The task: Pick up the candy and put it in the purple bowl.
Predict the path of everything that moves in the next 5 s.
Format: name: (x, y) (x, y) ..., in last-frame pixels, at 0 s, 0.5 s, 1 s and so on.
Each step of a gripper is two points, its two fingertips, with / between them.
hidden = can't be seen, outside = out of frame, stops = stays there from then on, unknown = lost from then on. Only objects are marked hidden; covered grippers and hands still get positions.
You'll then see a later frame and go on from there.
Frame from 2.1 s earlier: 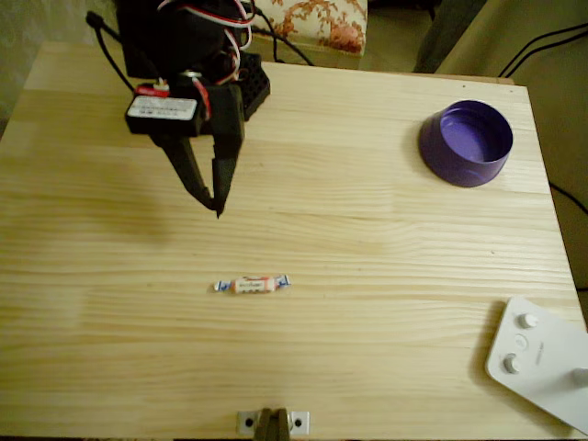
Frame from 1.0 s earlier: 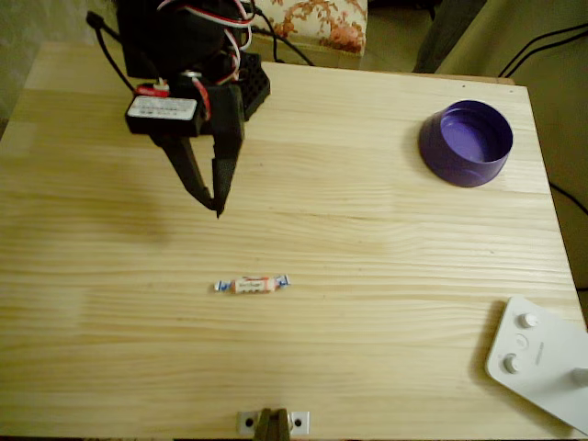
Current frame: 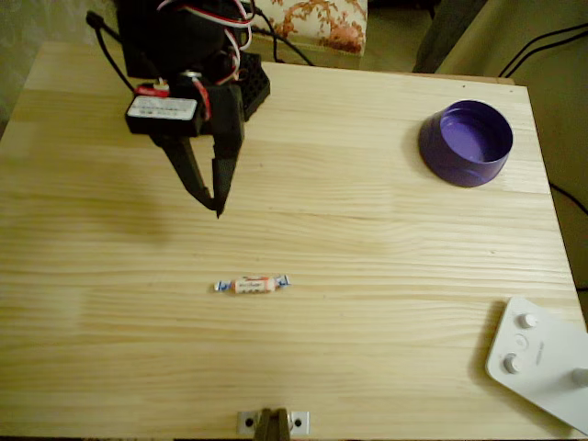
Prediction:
gripper: (216, 215)/(216, 215) (216, 215)/(216, 215) (216, 215)/(216, 215) (216, 215)/(216, 215) (216, 215)/(216, 215) (219, 214)/(219, 214) (210, 221)/(210, 221) (200, 245)/(200, 245) (233, 290)/(233, 290) (249, 271)/(249, 271) (248, 267)/(242, 292)

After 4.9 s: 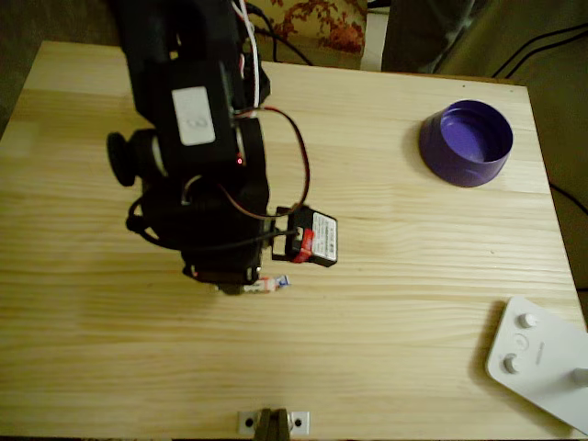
gripper: (248, 270)/(245, 283) (247, 265)/(237, 312) (255, 276)/(244, 322) (262, 276)/(249, 321) (276, 264)/(265, 307) (268, 266)/(253, 309) (264, 248)/(243, 289) (274, 261)/(256, 304) (273, 265)/(254, 307) (270, 254)/(250, 297) (265, 256)/(245, 299)

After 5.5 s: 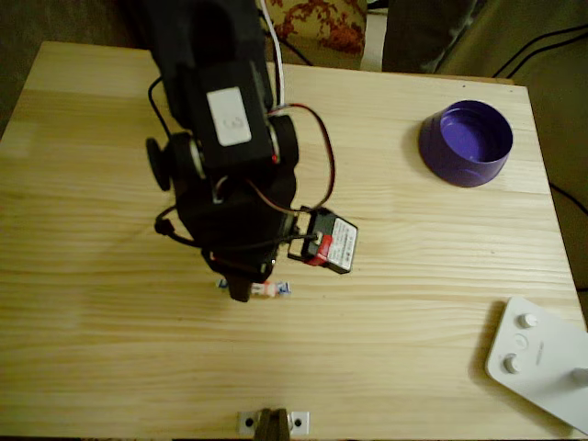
wrapped candy: (254, 288) (254, 288) (254, 286) hidden hidden (253, 288) (253, 289) (253, 288) (258, 277) (282, 248) (367, 154)
gripper: (265, 253)/(246, 296) (257, 264)/(238, 307) (276, 256)/(255, 297) (274, 274)/(256, 316) (271, 277)/(254, 320) (253, 271)/(233, 313) (252, 269)/(238, 299) (254, 266)/(248, 278) (254, 263)/(248, 275) (280, 253)/(269, 264) (351, 169)/(339, 180)

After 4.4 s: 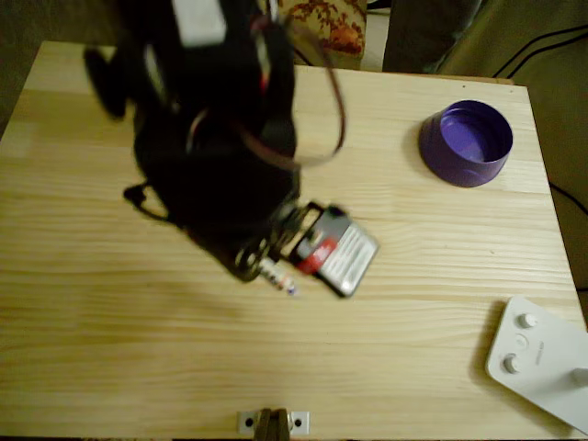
wrapped candy: (265, 267) (350, 173) (429, 91) (479, 62) (502, 66) (508, 87) (492, 122) (474, 142) (472, 150) stops
gripper: (269, 265)/(258, 277) (330, 192)/(319, 203) (426, 81)/(422, 92) (471, 65)/(471, 75) (500, 59)/(502, 67) (500, 90)/(501, 98) (499, 105)/(501, 115) (500, 114)/(501, 133) (513, 92)/(513, 93) (388, 117)/(388, 117) (152, 171)/(152, 171)

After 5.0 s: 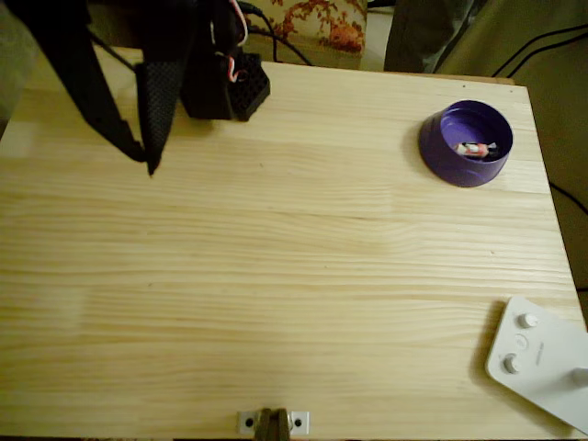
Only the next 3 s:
gripper: (152, 171)/(152, 171) (131, 172)/(131, 172) (177, 205)/(177, 205) (188, 210)/(188, 210) (189, 210)/(189, 210) (193, 211)/(193, 211) (203, 211)/(203, 211)

